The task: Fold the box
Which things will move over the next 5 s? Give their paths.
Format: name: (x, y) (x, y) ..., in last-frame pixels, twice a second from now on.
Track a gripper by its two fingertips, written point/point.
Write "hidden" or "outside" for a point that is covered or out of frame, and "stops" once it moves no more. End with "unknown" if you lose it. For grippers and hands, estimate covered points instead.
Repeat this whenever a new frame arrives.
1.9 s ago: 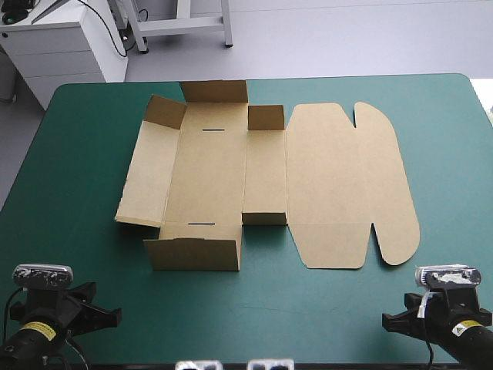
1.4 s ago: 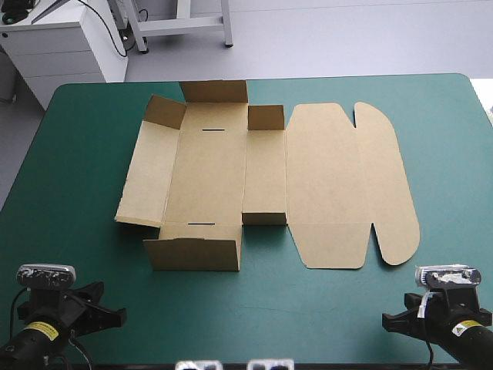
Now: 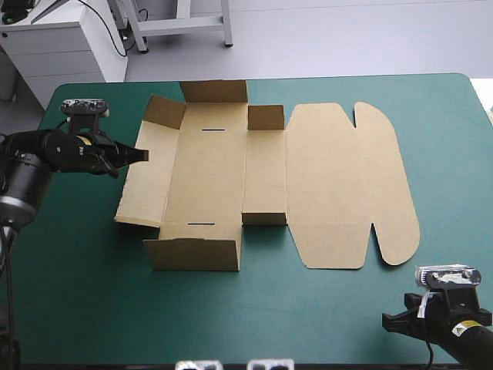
brown cardboard box: (271, 177) (271, 177) (271, 177) (271, 177) (272, 177) (273, 177) (276, 180) (284, 197) (291, 224) (273, 245) (285, 255)
left gripper: (107, 140)/(112, 141) (102, 146)/(107, 150) (104, 169)/(112, 170) (119, 174)/(132, 173) (134, 179)/(152, 177) (148, 183)/(167, 181) (157, 182)/(166, 182) (169, 163)/(173, 165) (193, 144)/(196, 148) (229, 141)/(229, 146) (249, 162)/(250, 167)
right gripper: (405, 296)/(410, 294) (405, 296)/(410, 294) (405, 296)/(410, 294) (405, 296)/(410, 294) (405, 296)/(410, 294) (405, 296)/(410, 294) (405, 296)/(410, 295) (405, 297)/(410, 295) (405, 297)/(410, 295) (406, 293)/(411, 291) (412, 275)/(417, 272)

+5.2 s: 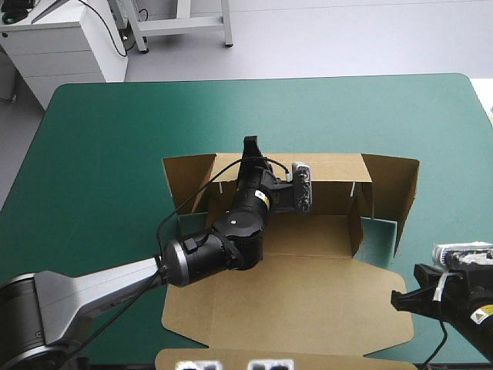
right gripper: (414, 268)/(419, 265) (412, 208)/(416, 203) (408, 153)/(412, 149) (402, 155)/(405, 151) (396, 168)/(399, 165) (391, 182)/(393, 178) (366, 206)/(368, 201) (347, 216)/(348, 211) (341, 224)/(341, 219) (333, 236)/(333, 231) (324, 238)/(324, 233)

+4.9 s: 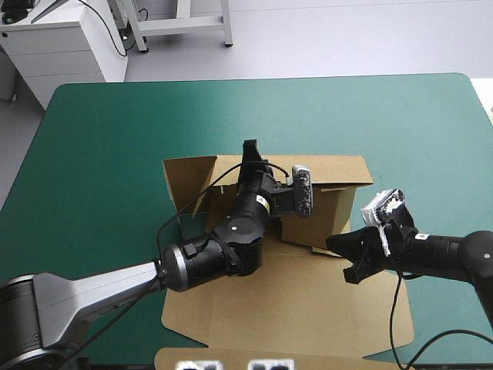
right gripper: (327, 245)/(327, 240) (325, 226)/(325, 221) (338, 219)/(340, 214) (355, 202)/(356, 197) (375, 169)/(378, 164) (396, 136)/(399, 132) (387, 145)/(390, 141) (380, 169)/(382, 164) (375, 191)/(379, 186) (366, 211)/(375, 205) (357, 231)/(370, 224)

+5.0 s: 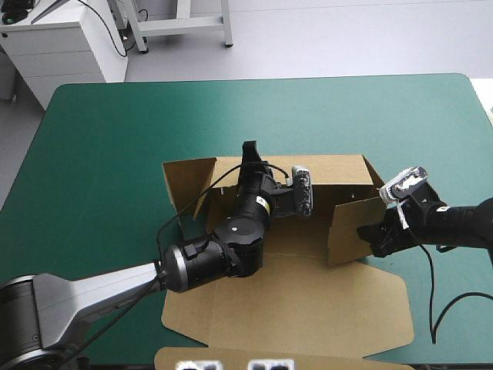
brown cardboard box: (284, 258) (287, 258) (289, 257) (292, 256) (298, 253) (299, 253) (297, 252) (295, 250) (290, 250) (289, 250) (285, 247)
left gripper: (257, 173)/(257, 179) (255, 171)/(255, 177) (253, 170)/(254, 176) (251, 168)/(252, 174) (256, 169)/(257, 176) (261, 163)/(263, 182) (272, 159)/(276, 188) (294, 175)/(298, 202) (308, 182)/(312, 205) (220, 131)/(231, 146) (77, 95)/(94, 99)
right gripper: (357, 231)/(370, 224) (349, 220)/(365, 213) (342, 208)/(360, 202) (334, 197)/(355, 190) (340, 181)/(354, 178) (341, 178)/(351, 176) (337, 176)/(347, 174) (336, 174)/(346, 172) (337, 173)/(347, 171) (341, 175)/(350, 173) (347, 178)/(355, 176)

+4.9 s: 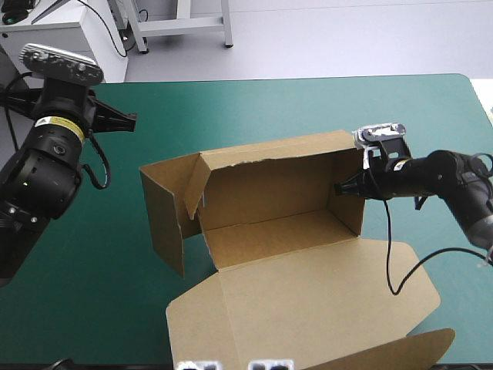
brown cardboard box: (286, 249) (281, 242) (277, 235) (269, 233) (266, 233) (266, 233) (266, 231) (275, 234) (295, 210) (298, 183) (296, 171)
left gripper: (77, 92)/(94, 96) (75, 104)/(95, 108) (73, 116)/(95, 120) (56, 126)/(73, 129) (47, 128)/(63, 132) (48, 128)/(63, 131) (51, 129)/(66, 132) (59, 138)/(69, 141) (80, 132)/(84, 137) (143, 111)/(144, 116) (179, 104)/(179, 108)
right gripper: (350, 180)/(359, 179) (336, 170)/(344, 169) (322, 160)/(330, 158) (321, 152)/(332, 151) (327, 125)/(343, 123) (326, 143)/(345, 143) (315, 167)/(335, 166) (316, 170)/(328, 168) (344, 139)/(352, 137) (363, 110)/(372, 109) (364, 101)/(373, 100)

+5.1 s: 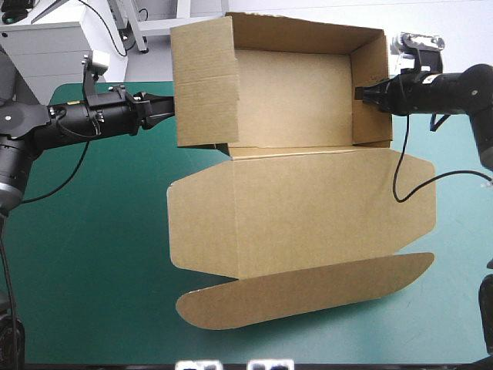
brown cardboard box: (296, 169) (287, 183) (279, 194) (272, 205) (264, 216) (263, 219) (262, 221) (262, 225) (266, 233) (261, 233) (251, 231)
left gripper: (185, 103)/(185, 108) (196, 115)/(196, 119) (192, 127)/(197, 130) (185, 141)/(196, 141) (177, 154)/(194, 153) (176, 157)/(194, 155) (177, 157)/(190, 157) (177, 159)/(190, 160) (183, 169)/(199, 169) (179, 168)/(194, 168) (170, 160)/(183, 160)
right gripper: (364, 100)/(372, 99) (346, 106)/(355, 105) (334, 115)/(343, 114) (324, 125)/(332, 124) (313, 135)/(320, 134) (314, 142)/(322, 140) (318, 150)/(326, 149) (318, 153)/(326, 152) (317, 158)/(325, 157) (313, 159)/(321, 158) (308, 158)/(316, 157)

